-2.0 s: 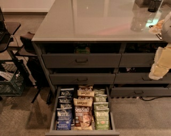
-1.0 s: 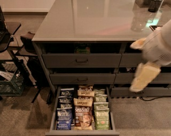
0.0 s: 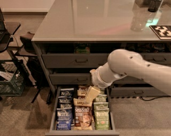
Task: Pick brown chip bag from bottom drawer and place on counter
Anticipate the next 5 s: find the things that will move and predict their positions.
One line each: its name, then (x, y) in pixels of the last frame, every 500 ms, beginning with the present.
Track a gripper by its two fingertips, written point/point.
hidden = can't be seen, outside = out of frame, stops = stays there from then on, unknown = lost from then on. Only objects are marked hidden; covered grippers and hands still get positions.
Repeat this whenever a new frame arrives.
robot gripper: (85, 102)/(90, 71) (77, 101)/(86, 74) (71, 104)/(82, 79) (68, 107)/(79, 84) (67, 109)/(79, 88) (70, 111)/(81, 92) (75, 111)/(87, 96) (76, 113)/(87, 99) (76, 114)/(86, 101) (76, 114)/(87, 102) (77, 113)/(88, 102)

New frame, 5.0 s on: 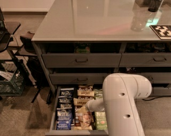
brown chip bag: (83, 114) (83, 114) (83, 115) (82, 115) (81, 115) (80, 116) (79, 117) (80, 114) (85, 107) (88, 102) (87, 104)
robot gripper: (77, 113)/(88, 102) (77, 112)/(88, 102) (77, 111)/(87, 103) (78, 110)/(87, 103) (80, 108)/(85, 105) (81, 108)/(84, 106) (82, 107)/(84, 106) (83, 105)/(85, 103) (88, 98)/(90, 96) (92, 95)/(94, 94) (92, 99)/(95, 97)

